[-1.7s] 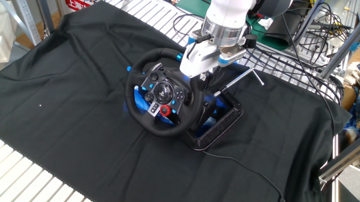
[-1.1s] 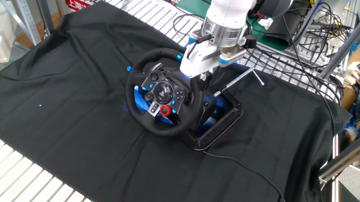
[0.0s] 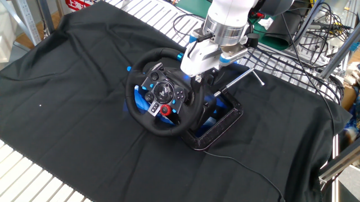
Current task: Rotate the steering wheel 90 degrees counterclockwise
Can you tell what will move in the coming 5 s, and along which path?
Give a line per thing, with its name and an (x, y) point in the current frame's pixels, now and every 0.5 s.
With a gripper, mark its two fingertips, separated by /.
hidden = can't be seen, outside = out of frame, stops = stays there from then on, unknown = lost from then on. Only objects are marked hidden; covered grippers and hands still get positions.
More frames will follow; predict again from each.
gripper: (203, 88)/(203, 88) (203, 88)/(203, 88) (212, 84)/(193, 94) (210, 86)/(191, 97) (209, 88)/(191, 98) (209, 89)/(191, 99) (207, 88)/(190, 98) (207, 88)/(190, 98) (207, 88)/(190, 98) (207, 88)/(190, 98) (202, 91)/(195, 94)

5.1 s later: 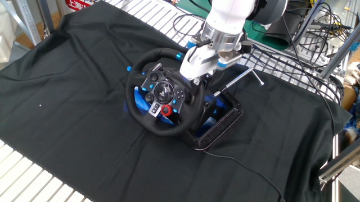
black steering wheel: (165, 93) (166, 96) (167, 99) (166, 99) (166, 100) (166, 101) (166, 101) (165, 102) (165, 103) stops
gripper: (202, 90)/(195, 94) (202, 82)/(196, 87) (200, 77)/(197, 83) (199, 77)/(196, 83) (199, 76)/(196, 82) (195, 72)/(195, 79) (192, 73)/(191, 79) (190, 70)/(190, 77) (189, 69)/(189, 76) (183, 70)/(184, 76) (181, 70)/(182, 77)

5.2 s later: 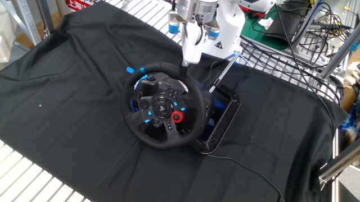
gripper: (181, 70)/(182, 77) (182, 69)/(182, 75) (185, 67)/(184, 74) (193, 64)/(192, 70) (196, 64)/(195, 69) (197, 69)/(194, 72) (198, 76)/(195, 79) (200, 76)/(197, 79) (200, 78)/(197, 80) stops

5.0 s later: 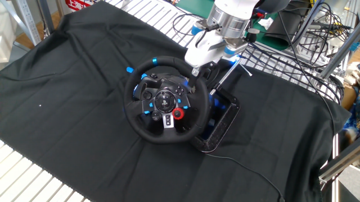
gripper: (200, 81)/(196, 83) (200, 81)/(196, 83) (205, 79)/(190, 87) (205, 78)/(190, 87) (206, 78)/(190, 87) (206, 79)/(191, 88) (206, 78)/(190, 87) (206, 79)/(191, 87) (206, 78)/(190, 87) (206, 78)/(190, 87) (210, 77)/(197, 89)

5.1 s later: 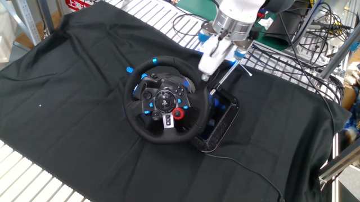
gripper: (210, 77)/(199, 89) (216, 75)/(209, 90) (217, 79)/(208, 93) (216, 81)/(205, 94) (212, 81)/(201, 94) (212, 81)/(201, 94) (212, 81)/(201, 94) (212, 81)/(201, 94) (204, 83)/(201, 87) (199, 77)/(197, 83) (195, 74)/(194, 79)

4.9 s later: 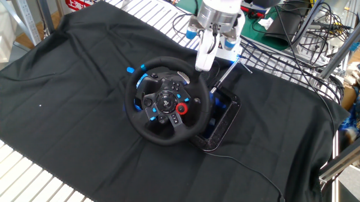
gripper: (196, 75)/(195, 80) (190, 71)/(190, 77) (184, 70)/(186, 75) (184, 70)/(185, 75) (184, 70)/(184, 75) (184, 70)/(184, 75) (184, 70)/(184, 75) (190, 65)/(188, 81) (199, 62)/(192, 77) (205, 66)/(193, 78) (207, 73)/(192, 81)

